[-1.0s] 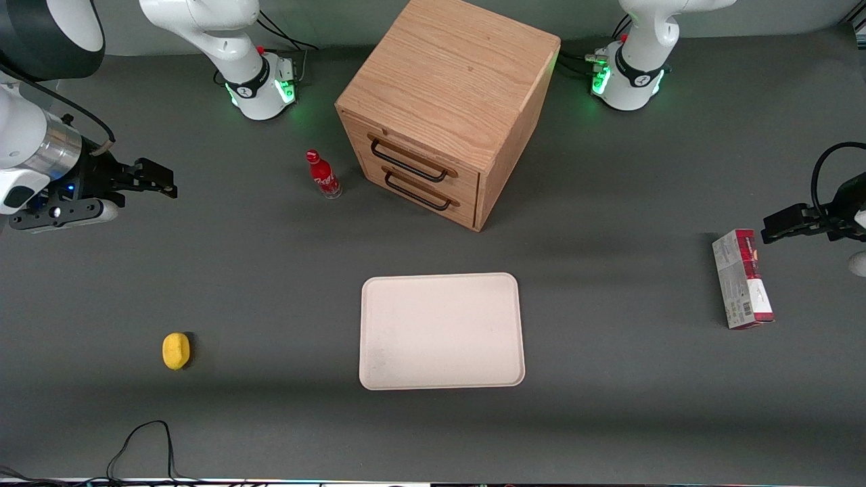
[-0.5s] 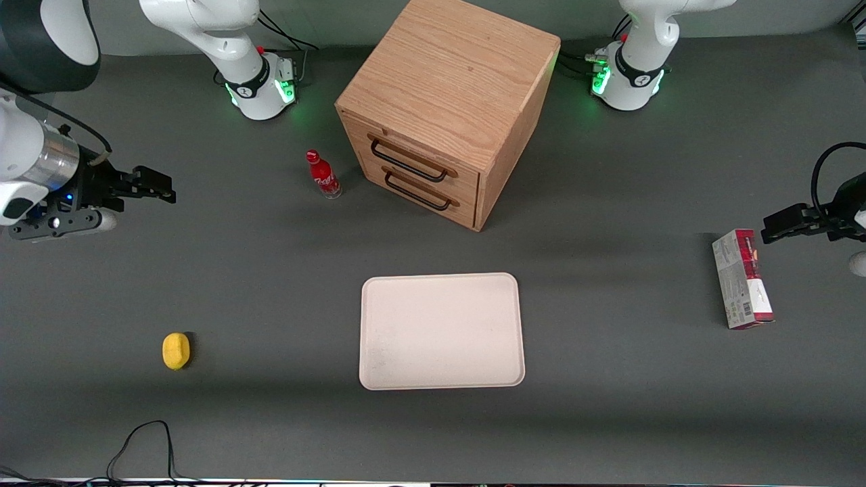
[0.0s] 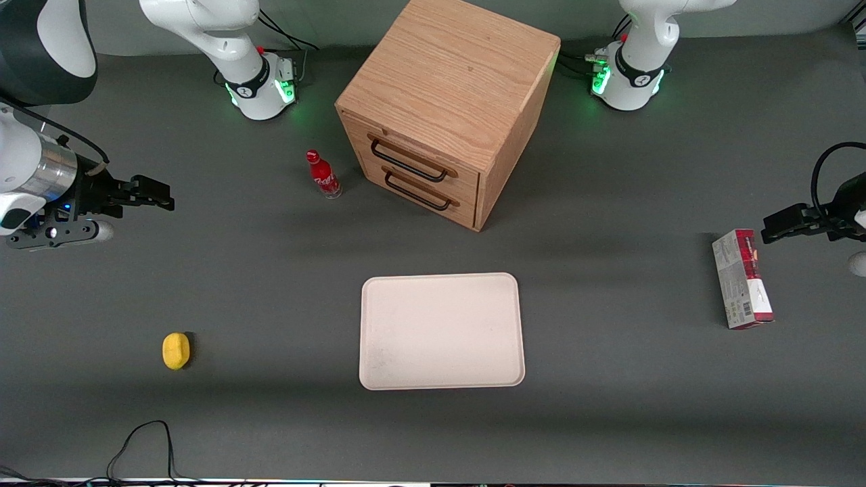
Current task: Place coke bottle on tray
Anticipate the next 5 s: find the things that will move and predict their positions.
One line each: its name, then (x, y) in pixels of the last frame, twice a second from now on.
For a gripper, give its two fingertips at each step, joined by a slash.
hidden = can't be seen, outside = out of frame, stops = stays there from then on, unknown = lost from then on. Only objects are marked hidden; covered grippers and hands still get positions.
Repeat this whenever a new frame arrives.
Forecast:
red coke bottle: (323, 174) (323, 174) (323, 174) (323, 174) (323, 174) (323, 174) (323, 174) (323, 174) (323, 175) (307, 188) (291, 202)
gripper: (124, 212)/(172, 206) (139, 207)/(187, 203) (226, 169)/(275, 170) (232, 146)/(277, 147) (252, 137)/(293, 137) (282, 147)/(320, 146) (294, 156)/(330, 154) (297, 156)/(332, 155) (310, 158)/(322, 158) (309, 161)/(321, 160) (281, 160)/(295, 160)

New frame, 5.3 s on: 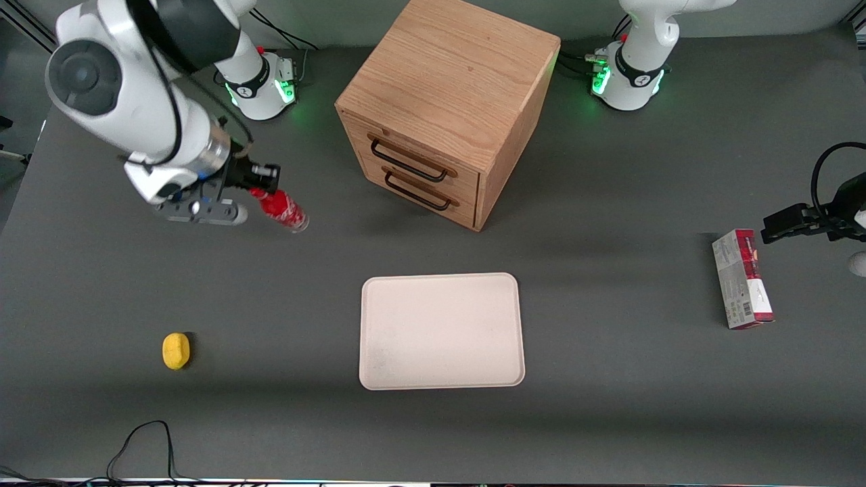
red coke bottle: (281, 210) (298, 261) (339, 323) (365, 357) (370, 358) stops
gripper: (258, 187)/(274, 188) (272, 238)/(288, 240) (342, 322)/(355, 327) (353, 338)/(366, 343) (356, 339)/(369, 345) (359, 340)/(371, 345) (351, 334)/(381, 347) (345, 329)/(382, 345) (301, 301)/(342, 315) (207, 247)/(252, 250) (157, 203)/(203, 200)

